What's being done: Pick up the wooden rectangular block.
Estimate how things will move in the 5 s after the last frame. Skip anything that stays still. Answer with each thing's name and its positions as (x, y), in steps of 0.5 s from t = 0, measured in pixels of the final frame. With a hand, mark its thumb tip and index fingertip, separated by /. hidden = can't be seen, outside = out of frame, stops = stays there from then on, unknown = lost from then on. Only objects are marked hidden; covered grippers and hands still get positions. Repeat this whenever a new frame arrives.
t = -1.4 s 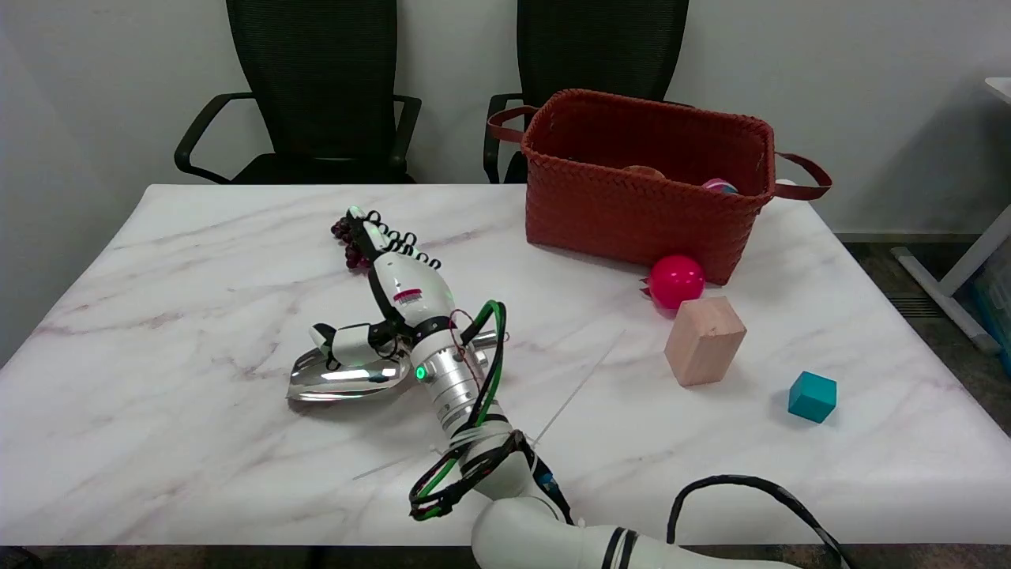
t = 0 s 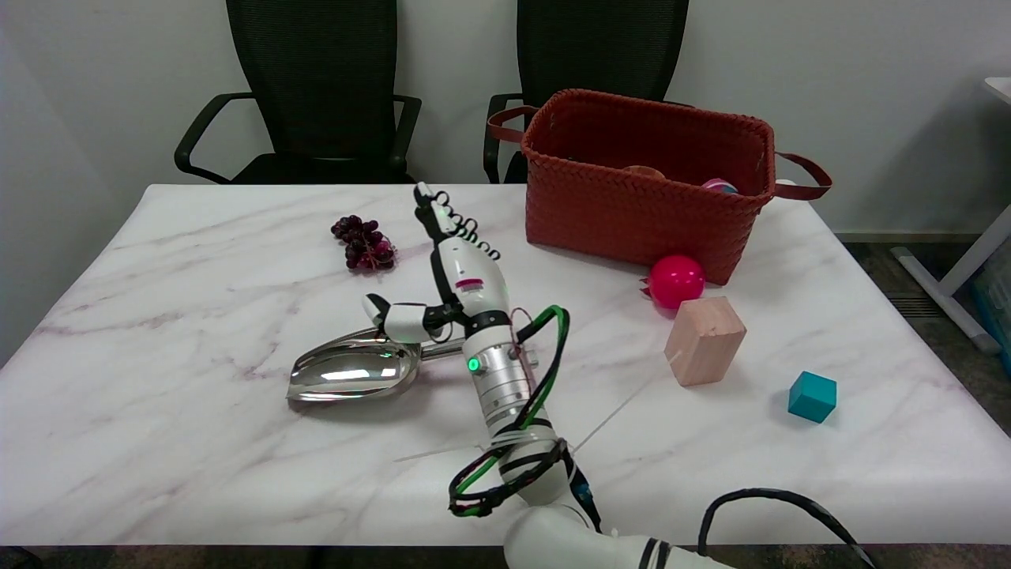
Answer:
white five-fingered robot hand: (366, 299)/(419, 185) (418, 279)/(487, 169) (470, 263)/(562, 156) (524, 266)/(660, 153) (573, 280)/(739, 173) (621, 301)/(803, 209) (651, 319)/(836, 241) (667, 333)/(842, 269) (666, 325)/(816, 276) (657, 321)/(795, 278) (652, 321)/(782, 279)

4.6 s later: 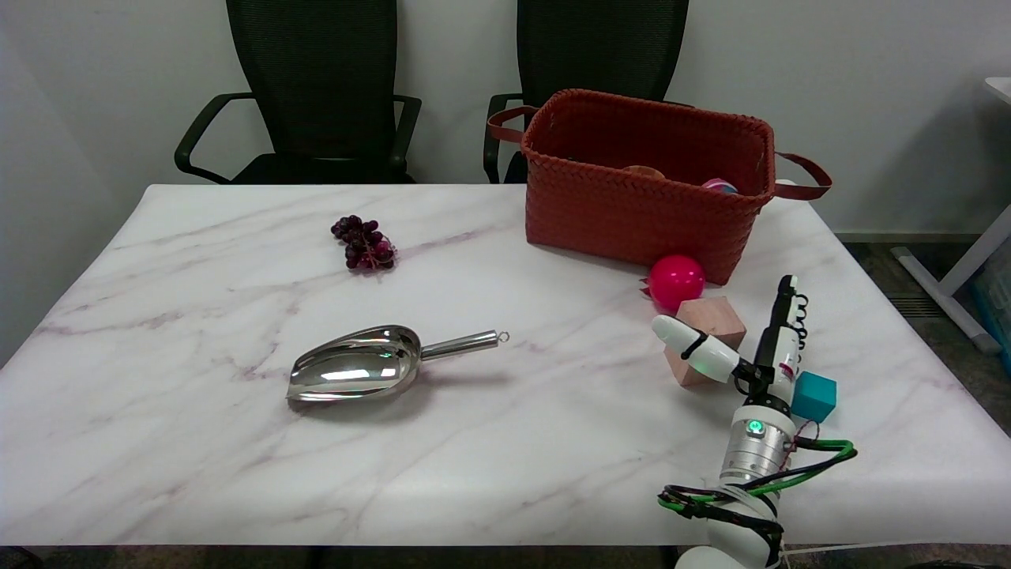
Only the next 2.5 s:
wooden rectangular block: (705, 340) (704, 340) (703, 340) (699, 341) (697, 341) (690, 315)
white five-fingered robot hand: (656, 321)/(791, 278) (651, 322)/(779, 280) (646, 322)/(767, 281) (646, 321)/(733, 297) (654, 316)/(720, 298) (648, 288)/(714, 269)

